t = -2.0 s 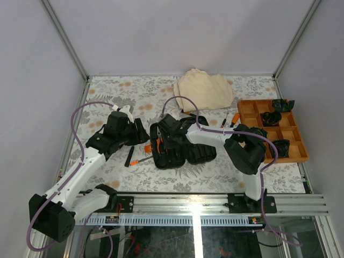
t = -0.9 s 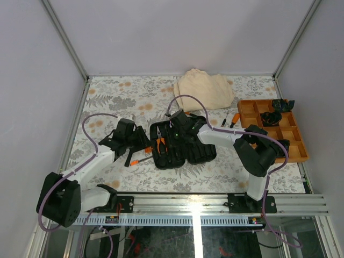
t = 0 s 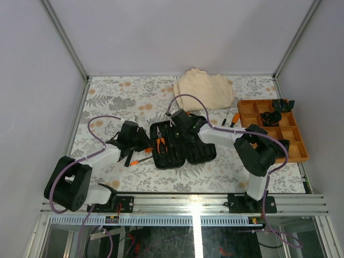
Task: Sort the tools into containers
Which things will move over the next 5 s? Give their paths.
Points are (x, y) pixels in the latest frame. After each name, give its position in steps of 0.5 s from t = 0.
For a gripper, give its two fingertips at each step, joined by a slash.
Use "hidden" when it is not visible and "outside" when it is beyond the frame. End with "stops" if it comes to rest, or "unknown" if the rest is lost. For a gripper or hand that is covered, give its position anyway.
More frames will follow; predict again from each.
robot's left gripper: (150, 145)/(153, 143) (152, 143)/(153, 142) (152, 144)/(154, 143) (154, 148)/(155, 148) stops
robot's right gripper: (166, 145)/(169, 144) (166, 147)/(169, 146) (167, 146)/(169, 146) (167, 147)/(170, 147) (167, 142)/(171, 141) (162, 138)/(166, 137) (161, 137)/(163, 136) (161, 137)/(162, 137) (161, 136)/(162, 136) (163, 138)/(165, 138) (160, 144)/(163, 144)

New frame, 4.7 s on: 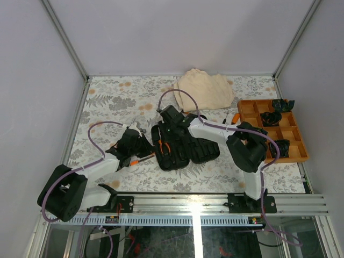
robot's right gripper: (162, 141)/(164, 140) (160, 144)/(162, 144) (161, 144)/(162, 144) (162, 144)/(162, 144) (162, 145)/(162, 145) (166, 144)/(168, 144) (170, 145)/(172, 145) (169, 145)/(169, 145) (169, 146)/(169, 146) (169, 146)/(169, 146) (171, 138)/(174, 136)

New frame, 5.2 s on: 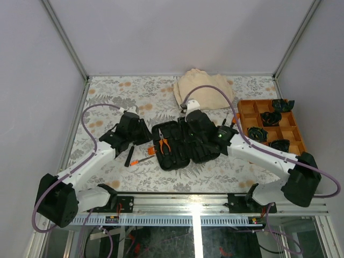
black-handled hammer: (133, 147) (133, 147) (133, 147) (133, 147) (133, 147) (133, 144) (134, 141) (147, 142) (163, 145) (177, 148) (183, 149)
robot's left gripper: (149, 138)/(152, 136) (131, 135)/(143, 134) (127, 139)/(135, 139) (130, 140)/(137, 139) (135, 140)/(137, 139) (136, 139)/(137, 139) (133, 131)/(134, 131) (142, 128)/(143, 128) (164, 136)/(165, 136) (179, 138)/(180, 137) (184, 136)/(185, 136)
robot's right gripper: (179, 132)/(185, 130) (193, 149)/(202, 146) (190, 159)/(197, 155) (189, 159)/(195, 156) (189, 160)/(196, 157) (189, 160)/(196, 157) (191, 160)/(198, 157) (187, 153)/(195, 150) (174, 151)/(179, 147) (170, 153)/(173, 149) (173, 154)/(176, 150)

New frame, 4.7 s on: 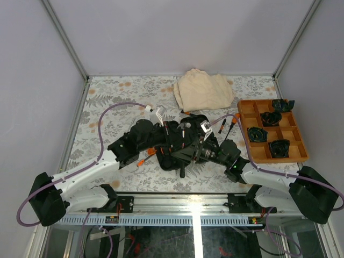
black-handled hammer: (183, 149) (184, 148) (184, 147) (183, 145) (182, 144) (180, 144) (178, 144) (177, 144) (176, 143) (175, 144) (174, 145)
robot's left gripper: (184, 138)/(185, 138) (183, 134)/(184, 134) (180, 132)/(186, 131) (177, 130)/(184, 129) (181, 131)/(183, 131) (182, 132)/(183, 132) (180, 131)/(181, 131) (178, 130)/(180, 130) (172, 128)/(179, 127) (175, 131)/(177, 130) (174, 132)/(175, 132)
robot's right gripper: (172, 153)/(175, 150) (174, 155)/(177, 152) (179, 155)/(180, 155) (180, 151)/(182, 151) (179, 152)/(180, 152) (175, 151)/(183, 148) (174, 155)/(179, 150) (172, 154)/(173, 152) (172, 151)/(174, 150) (172, 150)/(174, 149) (171, 149)/(176, 146)

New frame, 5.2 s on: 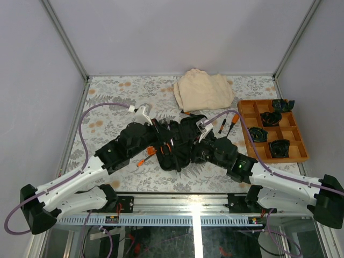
black-handled hammer: (173, 146) (175, 147) (177, 148) (179, 149) (182, 150) (181, 151) (179, 153) (178, 154) (178, 154) (178, 152) (179, 149)
robot's left gripper: (173, 133)/(175, 133) (175, 134)/(176, 134) (168, 134)/(176, 134) (145, 130)/(153, 127) (145, 138)/(153, 135) (146, 141)/(154, 138) (144, 135)/(153, 133) (141, 135)/(151, 134) (141, 135)/(151, 133) (137, 133)/(147, 132) (134, 133)/(145, 131)
robot's right gripper: (171, 150)/(177, 146) (172, 151)/(173, 150) (176, 153)/(178, 152) (178, 149)/(181, 149) (180, 146)/(183, 146) (180, 151)/(182, 151) (179, 156)/(181, 155) (178, 155)/(182, 154) (179, 158)/(181, 157) (178, 157)/(181, 156) (177, 150)/(180, 150)

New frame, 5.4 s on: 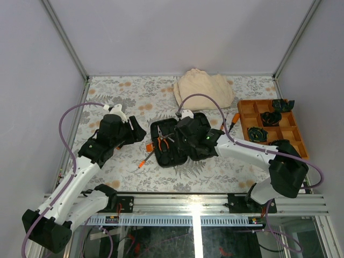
black-handled hammer: (180, 147) (178, 141) (177, 141) (174, 141) stops
robot's right gripper: (175, 143)/(178, 142) (176, 136)/(178, 136) (174, 134)/(177, 134) (172, 132)/(175, 131) (171, 137)/(174, 136) (170, 141)/(173, 140) (170, 140)/(175, 139) (168, 128)/(169, 127) (170, 131)/(170, 131) stops

